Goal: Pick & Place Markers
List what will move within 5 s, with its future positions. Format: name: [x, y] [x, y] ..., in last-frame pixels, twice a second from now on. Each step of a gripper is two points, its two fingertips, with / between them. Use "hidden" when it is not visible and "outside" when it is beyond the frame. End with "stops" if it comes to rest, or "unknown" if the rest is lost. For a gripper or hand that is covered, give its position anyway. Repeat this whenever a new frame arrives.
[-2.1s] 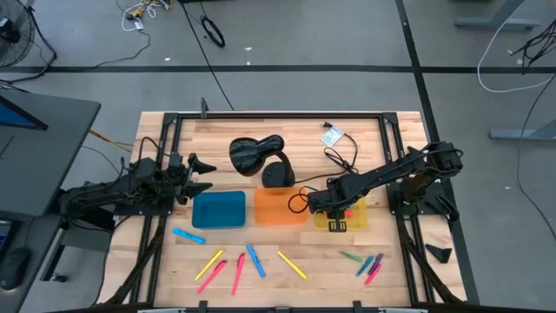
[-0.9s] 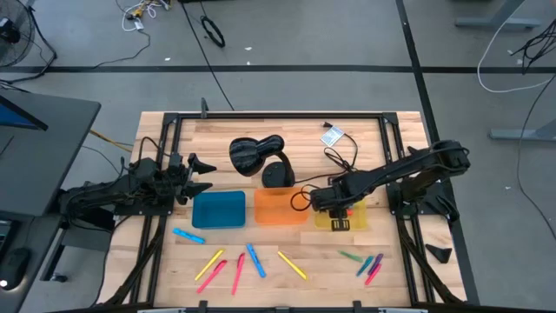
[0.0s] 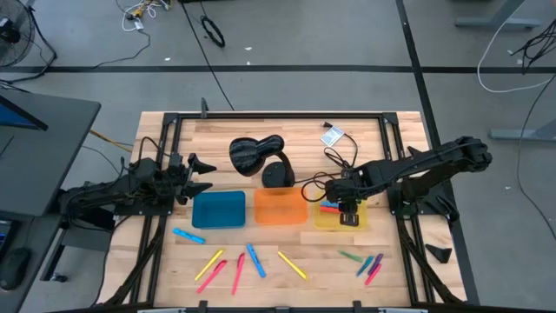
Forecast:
robot's left gripper: [217, 169]/[213, 184] [217, 169]/[213, 184] [217, 169]/[213, 184] [216, 168]/[213, 183] [216, 168]/[213, 183] [213, 167]/[211, 183] [206, 173]/[203, 188] [205, 187]/[205, 199] [201, 206]/[200, 218] [188, 213]/[187, 228] [174, 230]/[170, 245]
robot's right gripper: [340, 207]/[340, 200] [327, 209]/[327, 201] [296, 215]/[297, 207] [279, 229]/[280, 220] [269, 229]/[270, 220] [269, 229]/[270, 220] [269, 230]/[270, 221] [271, 233]/[272, 224] [272, 235]/[272, 225] stops

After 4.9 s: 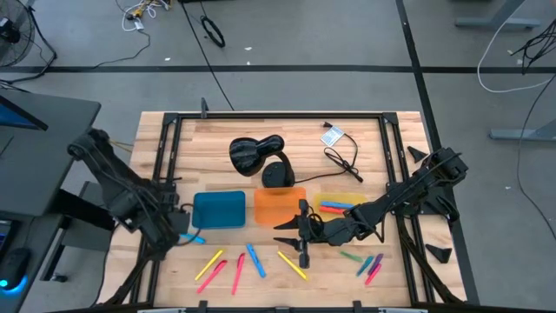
light blue marker: [189, 236] [189, 236] [189, 236] [189, 236] [189, 236] [189, 236] [189, 237] [188, 240] [190, 245] [202, 249] [218, 243]
robot's left gripper: [176, 227]/[173, 242] [175, 231]/[170, 246] [175, 223]/[171, 237] [181, 226]/[177, 239] [184, 229]/[180, 241] [183, 230]/[179, 242] [182, 233]/[180, 241] [180, 237]/[179, 242] [184, 246]/[183, 250] [196, 253]/[194, 257] [217, 242]/[217, 247]

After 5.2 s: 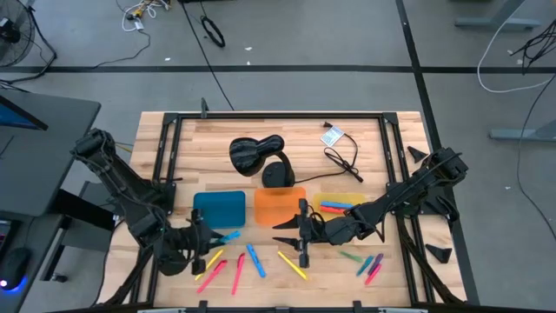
light blue marker: [225, 238] [242, 223] [250, 214] [262, 211] [274, 211] [276, 212] [278, 214] [294, 218] [312, 218] [318, 218] [324, 217]
robot's left gripper: [225, 238]/[226, 243] [244, 223]/[245, 228] [253, 213]/[254, 218] [269, 215]/[270, 221] [278, 210]/[279, 215] [278, 211]/[279, 216] [278, 216]/[278, 225] [275, 230]/[274, 239] [274, 230]/[273, 239] [273, 230]/[273, 238] [274, 224]/[274, 233]
robot's right gripper: [273, 238]/[273, 229] [270, 235]/[271, 225] [268, 231]/[269, 219] [271, 222]/[273, 205] [272, 222]/[273, 206] [272, 216]/[272, 212] [274, 220]/[274, 216] [293, 217]/[293, 214] [314, 220]/[312, 218] [321, 220]/[319, 218] [323, 220]/[323, 217]

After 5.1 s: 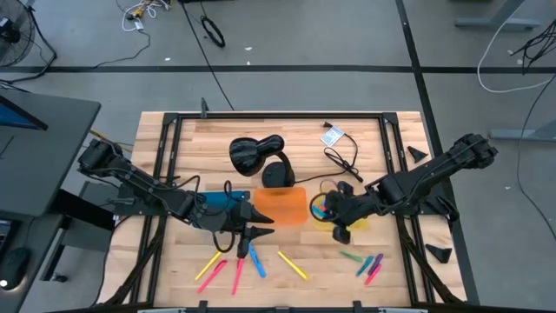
light blue marker: [325, 217] [335, 206] [332, 207] [322, 209] hidden hidden hidden [334, 222] stops
robot's left gripper: [274, 222]/[274, 230] [274, 223]/[274, 231] [274, 223]/[274, 231] [272, 232]/[271, 241] [267, 232]/[267, 240] [265, 236]/[264, 245] [265, 236]/[264, 245] [265, 236]/[264, 245] [265, 236]/[264, 245] [265, 236]/[264, 245] [263, 240]/[261, 249]
robot's right gripper: [323, 218]/[324, 216] [339, 205]/[342, 204] [329, 208]/[332, 209] [320, 207]/[322, 208] [329, 202]/[331, 203] [325, 196]/[332, 200] [324, 196]/[333, 200] [325, 198]/[334, 199] [320, 206]/[327, 200] [320, 214]/[322, 204] [321, 220]/[322, 209]

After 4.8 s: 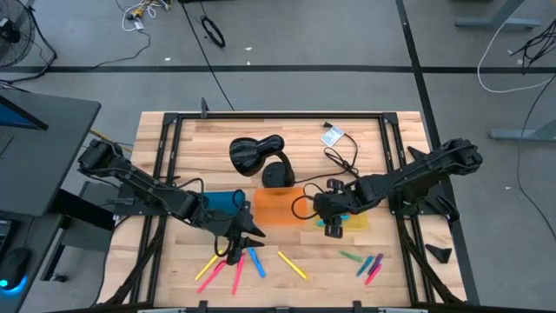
blue marker: [255, 261] [255, 261] [255, 261] [255, 261] [255, 261] [255, 261] [261, 261] [266, 261] [270, 258] [268, 243] [266, 227]
robot's left gripper: [265, 236]/[264, 245] [258, 234]/[255, 243] [255, 233]/[249, 248] [255, 241]/[248, 255] [257, 249]/[248, 261] [255, 248]/[246, 260] [255, 249]/[247, 259] [251, 254]/[248, 257] [269, 258]/[267, 262] [272, 251]/[271, 255] [267, 227]/[267, 231]
robot's right gripper: [321, 218]/[322, 207] [324, 226]/[323, 215] [319, 235]/[317, 224] [318, 236]/[317, 226] [321, 247]/[321, 237] [325, 258]/[323, 247] [324, 259]/[322, 248] [323, 258]/[321, 248] [313, 251]/[312, 239] [310, 254]/[308, 242] [290, 237]/[290, 224]

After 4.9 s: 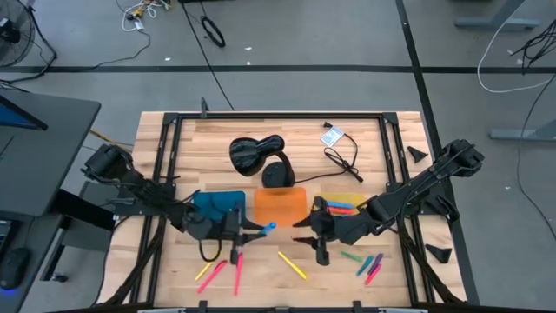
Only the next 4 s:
blue marker: [266, 230] [265, 223] [275, 218] [283, 215] [283, 215] [282, 216] [284, 216] [291, 213] [305, 209]
robot's left gripper: [266, 229]/[266, 233] [267, 223]/[267, 227] [277, 216]/[277, 221] [283, 215]/[283, 220] [284, 214]/[284, 219] [283, 208]/[285, 222] [280, 226]/[280, 241] [273, 249]/[269, 263] [262, 264]/[255, 277]
robot's right gripper: [293, 239]/[293, 227] [283, 230]/[283, 217] [282, 227]/[282, 214] [281, 225]/[282, 212] [281, 220]/[281, 214] [281, 219]/[281, 217] [282, 221]/[282, 218] [289, 213]/[289, 211] [303, 208]/[304, 208]

